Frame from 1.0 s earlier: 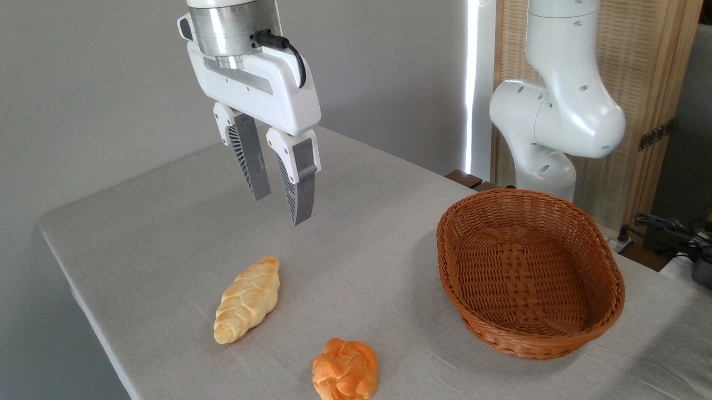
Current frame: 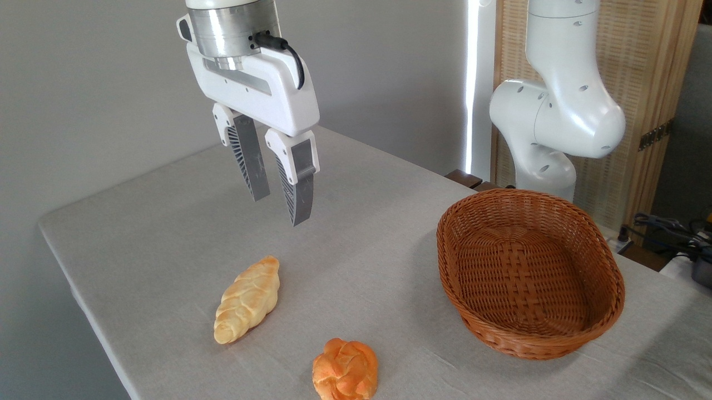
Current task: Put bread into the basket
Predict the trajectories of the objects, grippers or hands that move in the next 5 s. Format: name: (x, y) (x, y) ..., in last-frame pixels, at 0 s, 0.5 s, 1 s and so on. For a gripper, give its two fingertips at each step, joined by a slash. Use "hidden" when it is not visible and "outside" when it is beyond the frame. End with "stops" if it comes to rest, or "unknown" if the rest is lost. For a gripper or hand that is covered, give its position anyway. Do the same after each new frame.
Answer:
long pale braided bread: (247, 300) (247, 300) (247, 300) (246, 299) (246, 299) (245, 298) (258, 291) (323, 266) (400, 238) (473, 219) (519, 238)
robot gripper: (261, 198)/(299, 223) (246, 240)/(290, 259) (236, 269)/(283, 284) (235, 278)/(280, 291) (234, 287)/(278, 299) (240, 289)/(273, 300) (257, 278)/(281, 288) (324, 253)/(347, 263) (403, 224)/(427, 237) (479, 206)/(500, 221) (529, 229)/(538, 244)

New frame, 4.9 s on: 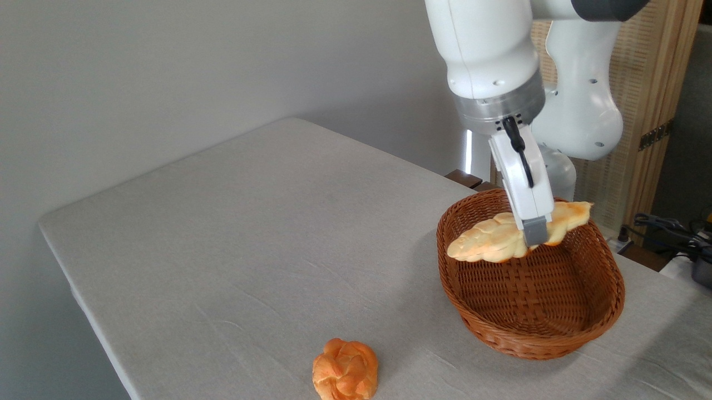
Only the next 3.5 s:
long pale braided bread: (517, 233) (525, 259) (535, 286) (537, 292) stops
robot gripper: (528, 228)/(537, 242) (533, 233)/(543, 251) (533, 235)/(542, 257) (406, 176)/(430, 209) (297, 172)/(332, 205) (265, 182)/(304, 208) stops

